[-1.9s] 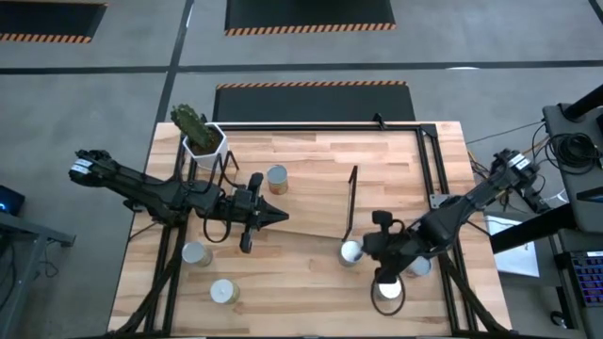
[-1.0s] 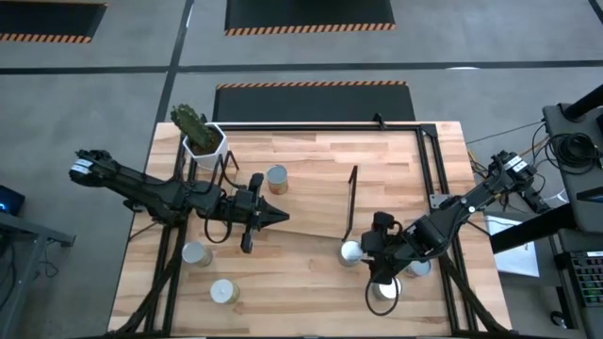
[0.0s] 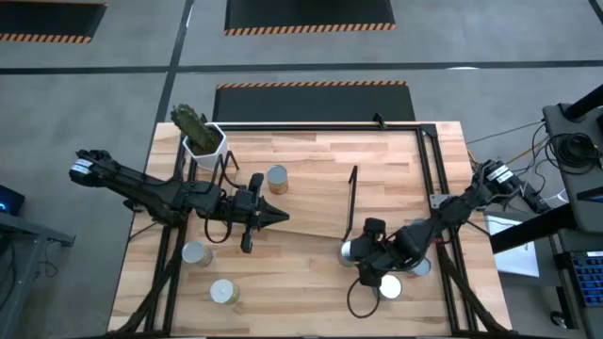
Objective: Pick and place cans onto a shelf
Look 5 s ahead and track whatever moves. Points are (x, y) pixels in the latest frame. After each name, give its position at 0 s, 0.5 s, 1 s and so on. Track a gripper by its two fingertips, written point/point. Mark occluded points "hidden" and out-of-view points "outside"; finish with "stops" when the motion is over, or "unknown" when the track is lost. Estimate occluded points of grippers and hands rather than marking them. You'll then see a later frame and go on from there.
tin can with pale label: (350, 253) (350, 253) (348, 253) (341, 258) (328, 261) (304, 244) (297, 229) (295, 215) (293, 202) (289, 207) (289, 207)
robot's left gripper: (289, 217)/(289, 217) (289, 217)/(289, 217) (289, 217)/(289, 217) (289, 217)/(289, 217) (284, 214)/(284, 214) (266, 212)/(266, 212) (254, 208)/(254, 208) stops
robot's right gripper: (356, 264)/(359, 241) (353, 263)/(356, 240) (353, 261)/(355, 242) (349, 269)/(351, 250) (335, 275)/(336, 254) (311, 257)/(310, 235) (294, 221)/(295, 201) (295, 215)/(296, 197) (294, 216)/(295, 196) (291, 213)/(293, 192) (290, 215)/(290, 193)

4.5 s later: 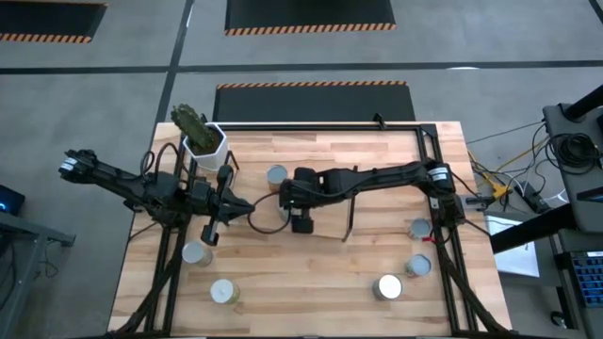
tin can with pale label: (289, 207) (289, 207) (289, 207) (288, 207) (283, 208) (279, 208) (280, 208) (275, 200) stops
robot's left gripper: (255, 209)/(255, 209) (255, 209)/(255, 209) (255, 209)/(255, 209) (255, 209)/(255, 209) (255, 209)/(255, 209) (255, 209)/(255, 209) (255, 209)/(255, 209) (255, 210)/(255, 210) (256, 210)/(256, 210) (261, 212)/(261, 212) (276, 232)/(276, 232)
robot's right gripper: (291, 213)/(293, 192) (290, 215)/(290, 193) (292, 212)/(292, 198) (289, 201)/(289, 201) (283, 201)/(283, 200) (288, 203)/(288, 202) (288, 214)/(288, 214) (284, 208)/(284, 208) (295, 232)/(295, 232) (306, 245)/(306, 245) (326, 233)/(326, 233)

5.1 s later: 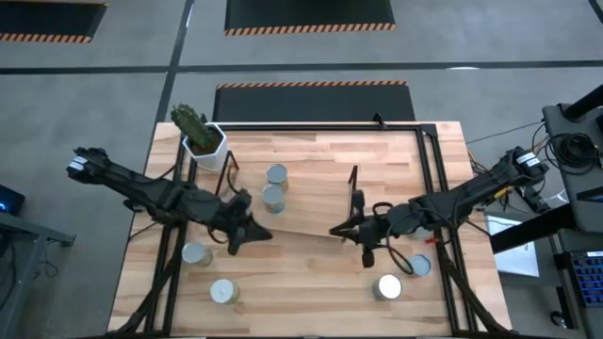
tin can with green label: (224, 292) hidden hidden hidden hidden hidden hidden (292, 283) (305, 282) stops
robot's left gripper: (271, 238)/(271, 238) (214, 258)/(214, 258) (225, 285)/(229, 286) (210, 288)/(234, 295) (208, 285)/(233, 293) (211, 287)/(233, 294) (229, 286)/(245, 302) (285, 227)/(287, 249) (297, 251)/(294, 271) (307, 266)/(305, 281) (306, 269)/(305, 278)
robot's right gripper: (329, 232)/(329, 232) (335, 227)/(335, 227) (338, 225)/(338, 225) (338, 225)/(338, 225) (339, 226)/(339, 225) (339, 226)/(339, 226) (339, 226)/(339, 225) (340, 225)/(340, 225) (349, 227)/(349, 226) (355, 241)/(355, 241) (354, 242)/(354, 241)

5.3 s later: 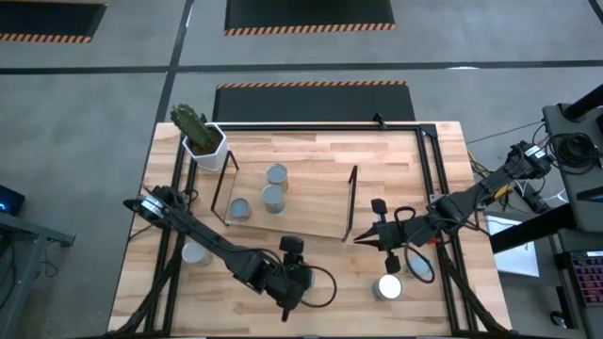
robot's left gripper: (307, 266)/(306, 275) (309, 266)/(308, 276) (305, 259)/(305, 281) (304, 262)/(303, 285) (302, 260)/(301, 288) (304, 262)/(303, 289) (305, 270)/(304, 296) (306, 267)/(305, 294) (308, 264)/(307, 292) stops

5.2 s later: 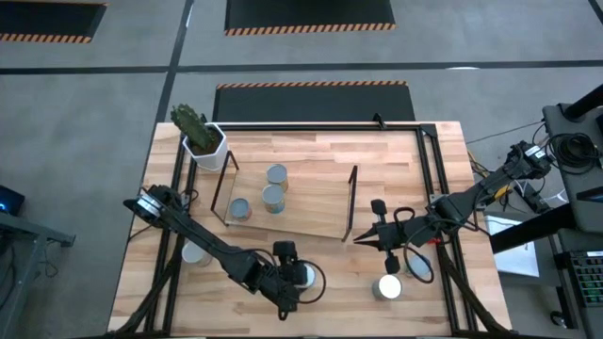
tin can with green label: (303, 276) (296, 240) (291, 222) stops
robot's left gripper: (304, 264)/(305, 286) (287, 220)/(300, 236) (284, 209)/(299, 224) (284, 205)/(299, 220) stops

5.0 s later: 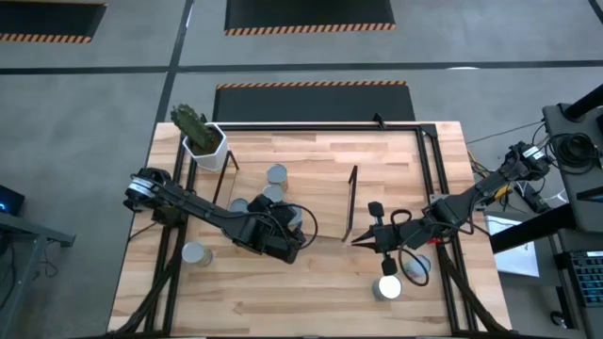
tin can with green label: (291, 218) (291, 218) (291, 218) (291, 218) (291, 218) (291, 218) (291, 218) (279, 218) (273, 218) stops
robot's left gripper: (282, 203)/(299, 221) (284, 209)/(298, 233) (274, 212)/(278, 223) (288, 260)/(288, 260) (272, 225)/(272, 225) (254, 208)/(254, 208) stops
robot's right gripper: (351, 244)/(351, 244) (346, 232)/(346, 232) (329, 221)/(329, 221) (323, 209)/(323, 209) (324, 211)/(324, 211) (313, 210)/(313, 210) (305, 216)/(305, 216) (291, 224)/(291, 224) (281, 224)/(281, 224) (285, 227)/(285, 227) (279, 229)/(279, 229)

